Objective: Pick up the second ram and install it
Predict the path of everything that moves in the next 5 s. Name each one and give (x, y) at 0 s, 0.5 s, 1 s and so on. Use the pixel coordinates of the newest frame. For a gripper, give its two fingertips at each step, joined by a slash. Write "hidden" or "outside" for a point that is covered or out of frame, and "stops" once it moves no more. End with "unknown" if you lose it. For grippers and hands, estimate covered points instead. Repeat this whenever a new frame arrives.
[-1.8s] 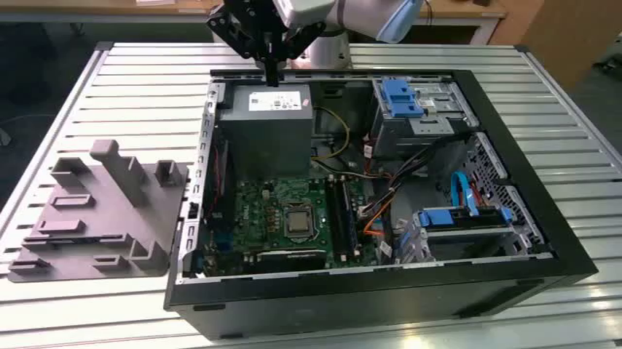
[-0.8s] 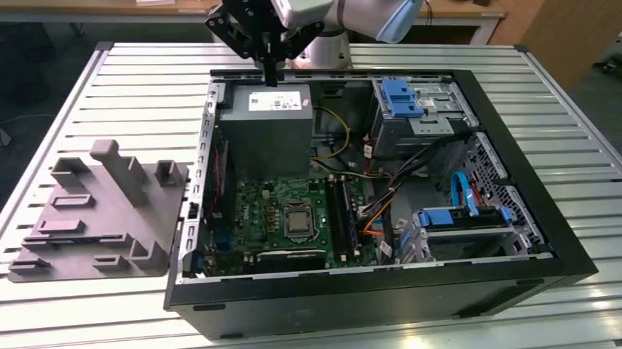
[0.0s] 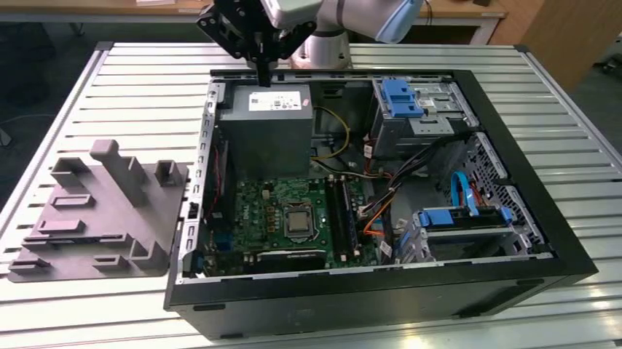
gripper: (267, 90)/(267, 90) (261, 90)/(261, 90) (256, 90)/(256, 90) (251, 91)/(250, 91) (244, 91)/(243, 91) (235, 91)/(235, 91) (226, 92)/(226, 92) (218, 92)/(218, 92) (208, 93)/(208, 93) (198, 93)/(198, 93) (186, 94)/(186, 94)

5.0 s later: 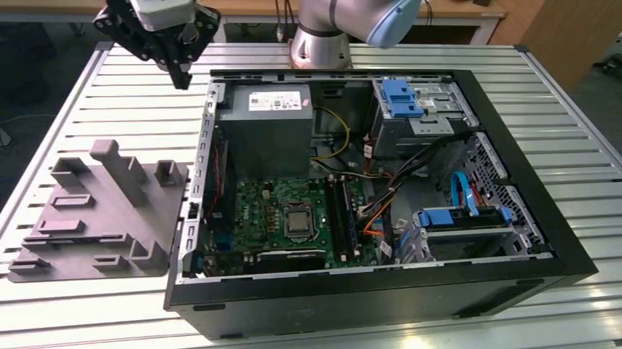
gripper: (186, 94)/(186, 94) (174, 94)/(174, 94) (161, 95)/(161, 95) (147, 96)/(147, 96) (134, 96)/(134, 96) (122, 97)/(122, 97) (111, 98)/(111, 98) (100, 99)/(99, 99) (87, 100)/(87, 100) (77, 104)/(77, 104) (69, 109)/(69, 109)

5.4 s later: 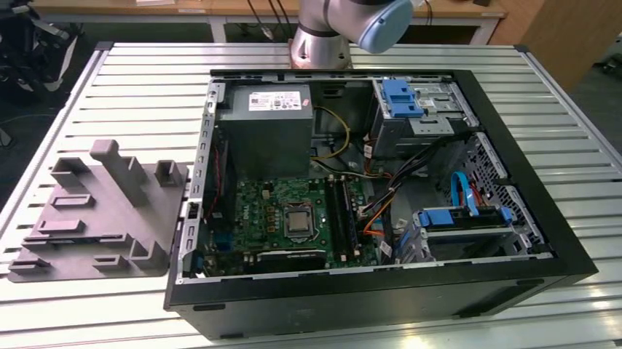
gripper: (65, 115)/(64, 115) (58, 124)/(58, 124) (51, 135)/(51, 135) (43, 146)/(43, 146) (38, 156)/(38, 156) (35, 164)/(35, 164) stops

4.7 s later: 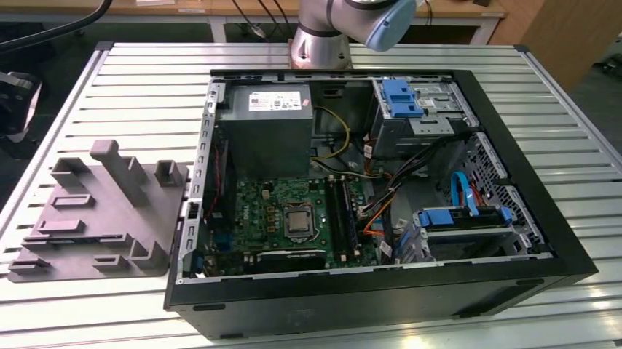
gripper: (33, 165)/(33, 165) (34, 166)/(34, 166) (36, 168)/(35, 168) (37, 169)/(37, 169) (38, 171)/(38, 171) (39, 173)/(39, 173) (40, 174)/(40, 174) (41, 176)/(41, 176) (43, 178)/(42, 178) stops

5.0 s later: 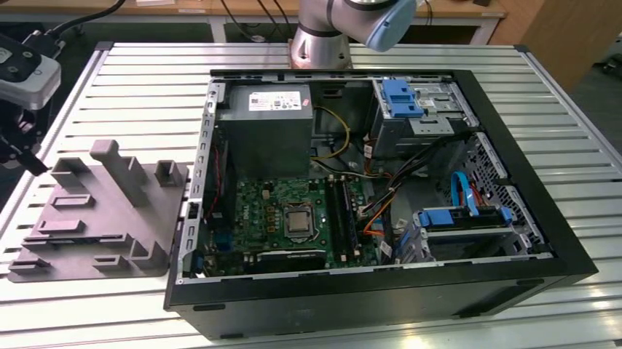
gripper: (44, 181)/(44, 181) (45, 183)/(45, 183) (46, 184)/(46, 185) (47, 186)/(46, 186) (47, 187)/(47, 188) (48, 189)/(48, 189) (49, 191)/(49, 191) (47, 195)/(47, 195) (45, 201)/(45, 201) (46, 211)/(46, 211) (49, 216)/(49, 216)

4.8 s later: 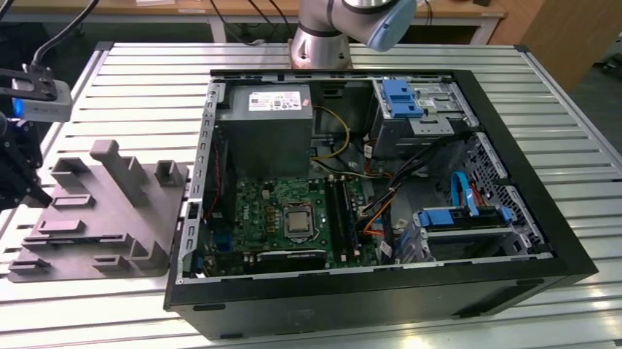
gripper: (48, 214)/(48, 214) (51, 219)/(51, 219) (53, 220)/(53, 220) (53, 221)/(53, 221) (55, 224)/(55, 224) (58, 228)/(58, 228) (61, 231)/(61, 231) (62, 232)/(62, 232) (62, 235)/(62, 235) (65, 238)/(65, 238) (68, 239)/(68, 240)

